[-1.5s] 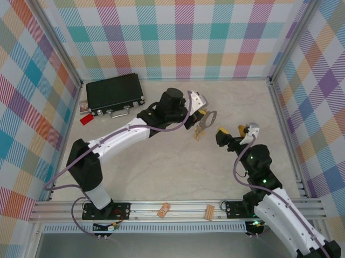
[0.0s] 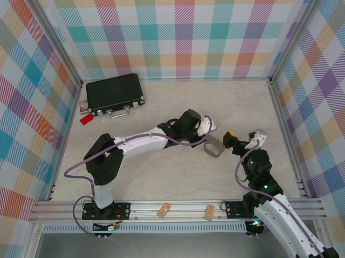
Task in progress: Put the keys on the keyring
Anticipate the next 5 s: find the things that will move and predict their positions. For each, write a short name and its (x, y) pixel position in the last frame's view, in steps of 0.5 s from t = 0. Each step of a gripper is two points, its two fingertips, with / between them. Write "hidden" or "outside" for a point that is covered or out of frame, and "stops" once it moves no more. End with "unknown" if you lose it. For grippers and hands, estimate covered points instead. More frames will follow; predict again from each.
metal keyring holder with yellow keys: (213, 146) (208, 147) (203, 148) (196, 147) (193, 147) stops
robot's left gripper: (205, 133)/(205, 133) (195, 135)/(195, 135) (182, 140)/(182, 140) (175, 141)/(175, 141) (169, 139)/(169, 139) (166, 140)/(167, 143) (163, 136)/(168, 143) (150, 118)/(167, 128) (102, 122)/(123, 118) (94, 133)/(112, 127) (104, 131)/(122, 127)
robot's right gripper: (230, 130)/(248, 133) (227, 131)/(245, 133) (225, 131)/(243, 133) (225, 131)/(242, 133) (224, 131)/(242, 133) (224, 131)/(242, 133) (224, 131)/(242, 133) (222, 132)/(240, 134) (217, 124)/(237, 123) (225, 126)/(244, 125) (230, 126)/(248, 127)

